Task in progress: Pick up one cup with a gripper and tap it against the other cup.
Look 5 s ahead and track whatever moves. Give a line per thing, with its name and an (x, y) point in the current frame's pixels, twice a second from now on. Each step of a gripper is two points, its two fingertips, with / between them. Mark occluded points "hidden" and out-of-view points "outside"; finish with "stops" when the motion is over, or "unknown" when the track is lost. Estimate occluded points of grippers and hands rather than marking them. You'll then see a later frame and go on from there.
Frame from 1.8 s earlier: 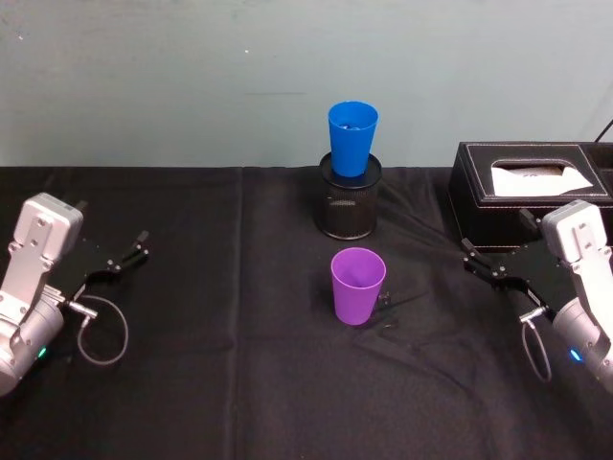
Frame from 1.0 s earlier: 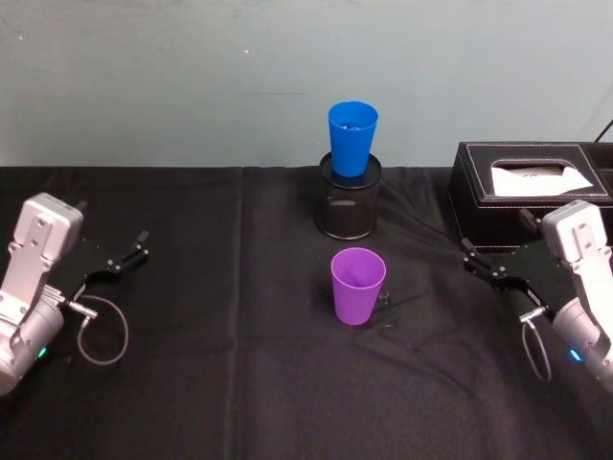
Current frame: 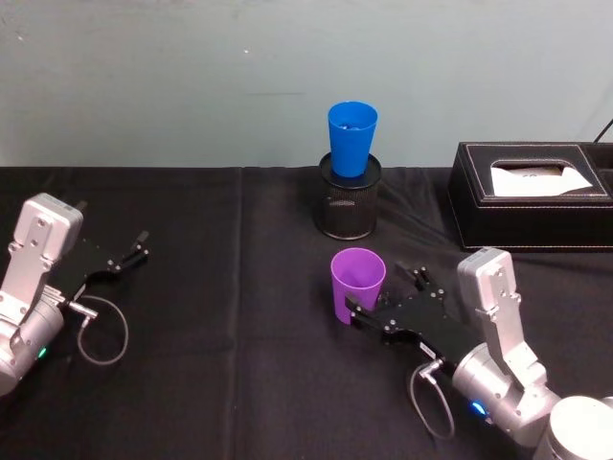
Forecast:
purple plastic cup: (357, 285) (353, 285) (363, 266) (384, 240) (392, 230) stops
robot's right gripper: (347, 298)/(396, 266) (324, 288)/(369, 260) (333, 272)/(368, 251) (361, 226)/(398, 208) stops

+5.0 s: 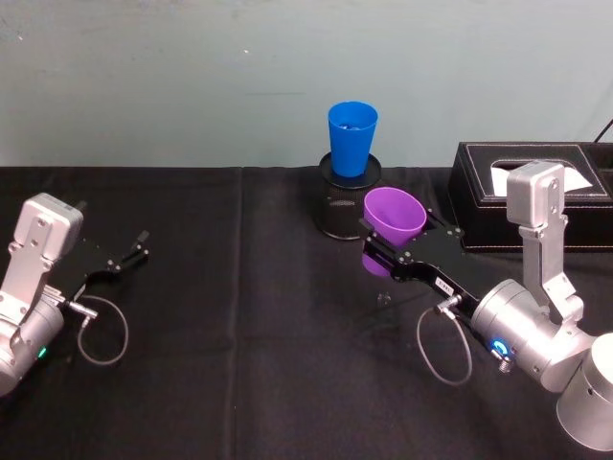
purple plastic cup: (392, 229) (392, 229) (392, 229) (392, 229) (392, 229) (376, 209) (360, 172) (357, 165) stops
robot's right gripper: (362, 225)/(400, 207) (362, 225)/(400, 207) (362, 225)/(400, 207) (362, 225)/(400, 207) (362, 225)/(400, 207) (349, 207)/(385, 191) (332, 157)/(367, 145) stops

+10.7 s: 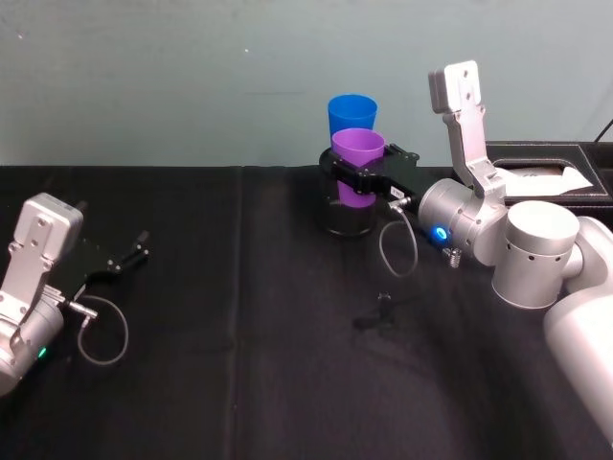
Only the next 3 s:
purple plastic cup: (357, 166) (354, 206) (351, 246) (353, 277) stops
robot's right gripper: (332, 158)/(367, 146) (334, 209)/(368, 197) (326, 254)/(361, 237) (324, 263)/(372, 240) (399, 201)/(454, 188) (419, 212)/(476, 200) (417, 212)/(475, 200)

